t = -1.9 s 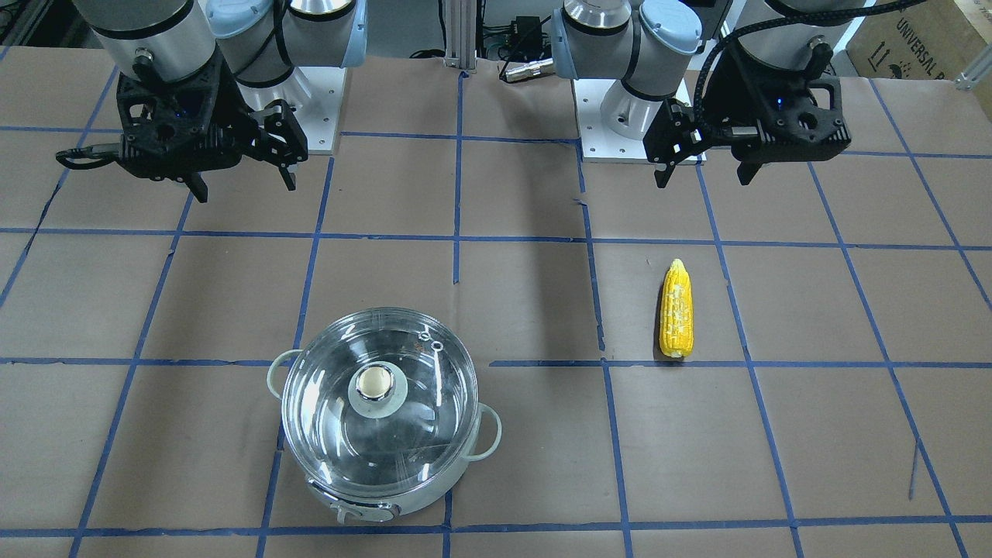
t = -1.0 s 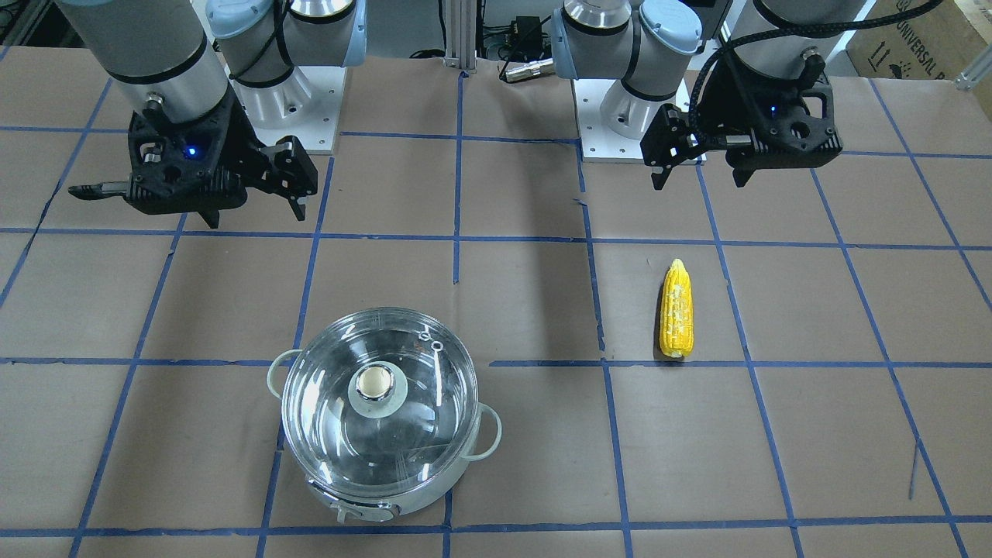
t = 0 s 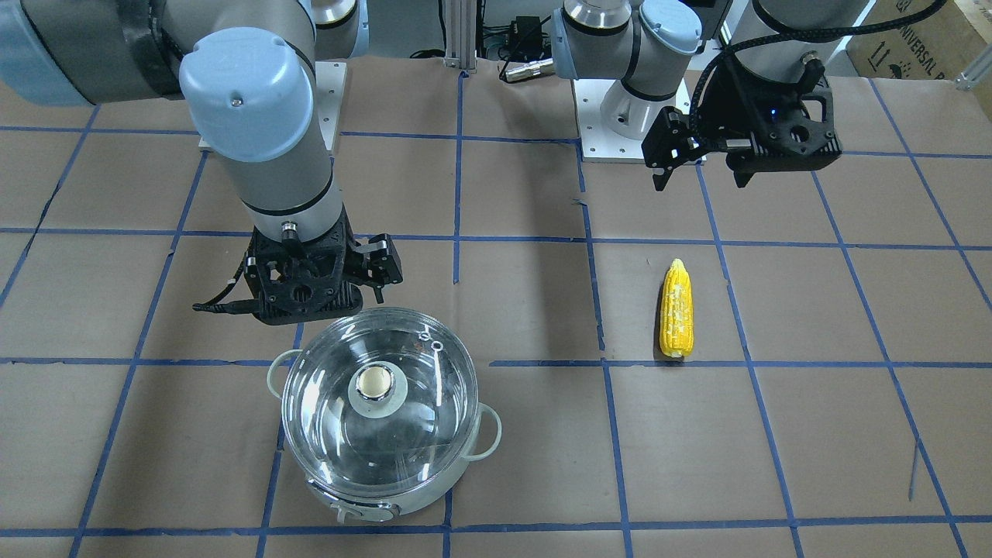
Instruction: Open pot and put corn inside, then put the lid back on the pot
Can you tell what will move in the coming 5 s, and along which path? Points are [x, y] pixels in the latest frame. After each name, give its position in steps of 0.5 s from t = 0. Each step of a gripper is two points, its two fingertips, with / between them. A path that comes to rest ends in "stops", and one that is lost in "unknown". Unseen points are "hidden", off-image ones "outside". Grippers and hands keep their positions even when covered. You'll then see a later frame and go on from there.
glass pot lid: [378, 400] [378, 400] [378, 400] [378, 400] [378, 400] [378, 399] [378, 397] [358, 381] [309, 339] [221, 261] [192, 245]
robot's left gripper: [734, 182]/[660, 186] [734, 183]/[660, 187] [734, 184]/[660, 188] [737, 189]/[663, 191] [748, 207]/[676, 206] [755, 234]/[689, 233] [745, 279]/[686, 277] [729, 306]/[674, 300] [711, 315]/[660, 306] [702, 324]/[658, 316] [690, 320]/[669, 317]
robot's right gripper: [375, 297]/[301, 306] [398, 331]/[325, 340] [406, 353]/[333, 363] [407, 365]/[338, 375] [407, 377]/[343, 387] [406, 383]/[347, 392] [394, 383]/[356, 389] [385, 371]/[344, 377] [339, 324]/[295, 330] [230, 233]/[185, 237] [209, 222]/[163, 225]

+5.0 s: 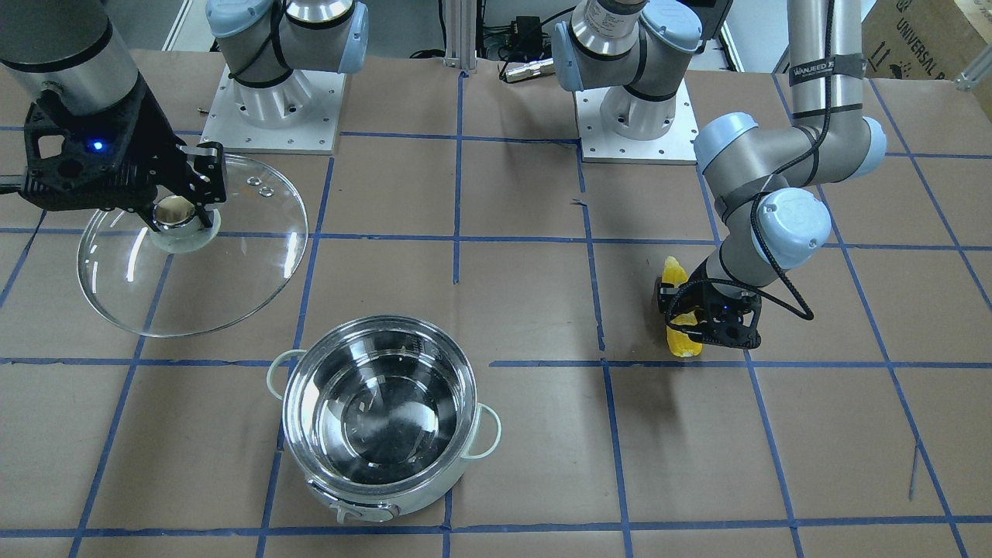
glass pot lid: [192, 245] [182, 244] [172, 244] [162, 243] [150, 243] [139, 243] [146, 252] [225, 296] [303, 339] [368, 377] [372, 385]
yellow corn cob: [680, 308] [597, 337] [514, 365] [431, 393] [416, 404] [405, 415] stops
robot's left gripper: [691, 320]/[669, 317] [663, 323]/[646, 321] [565, 349]/[547, 347] [447, 390]/[428, 388] [413, 409]/[393, 408] [419, 411]/[371, 407] [442, 410]/[370, 405] [529, 386]/[452, 377] [672, 305]/[594, 295] [722, 230]/[644, 223] [722, 226]/[644, 220]
robot's right gripper: [210, 222]/[164, 225] [203, 220]/[156, 223] [202, 223]/[156, 225] [182, 222]/[135, 223] [153, 221]/[106, 220] [148, 221]/[100, 220] [150, 221]/[103, 220] [220, 244]/[174, 244] [339, 316]/[296, 324] [385, 355]/[344, 365] [389, 365]/[350, 375]

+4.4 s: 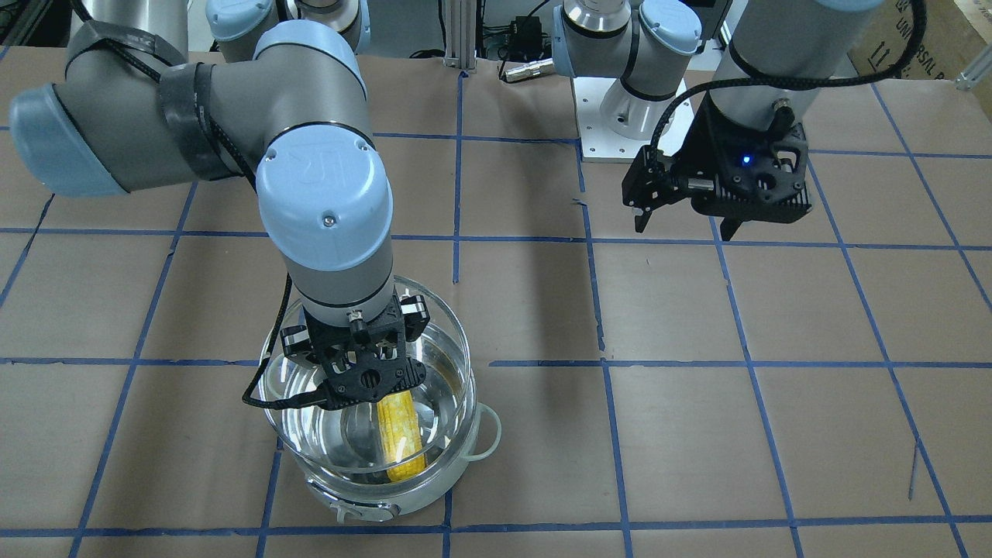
glass pot lid: [367, 375] [371, 383] [374, 391] [378, 400] stops
robot's left gripper: [719, 236]/[641, 229] [722, 227]/[644, 220] [724, 226]/[646, 220] [726, 226]/[648, 220] [726, 227]/[648, 221] [726, 227]/[648, 221] [726, 227]/[648, 221] [726, 226]/[648, 220] [726, 226]/[648, 220] [730, 224]/[652, 218] [736, 224]/[657, 220]
robot's right gripper: [383, 351]/[342, 362] [388, 364]/[349, 375] [391, 372]/[353, 382] [395, 382]/[357, 393] [395, 382]/[356, 393] [396, 382]/[357, 393] [397, 383]/[358, 394] [399, 387]/[359, 398] [413, 386]/[344, 405] [391, 375]/[315, 394] [286, 304]/[198, 318]

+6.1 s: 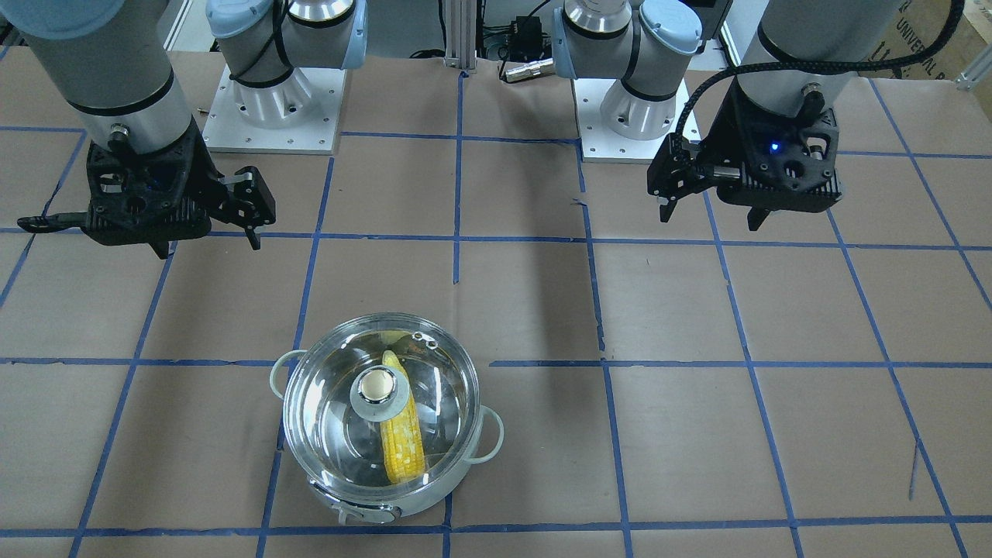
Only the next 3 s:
robot's right gripper: [254, 245]/[170, 252] [268, 242]/[186, 250] [274, 249]/[194, 257] [277, 249]/[197, 257] [278, 250]/[198, 258] [279, 253]/[201, 262] [286, 265]/[209, 270]

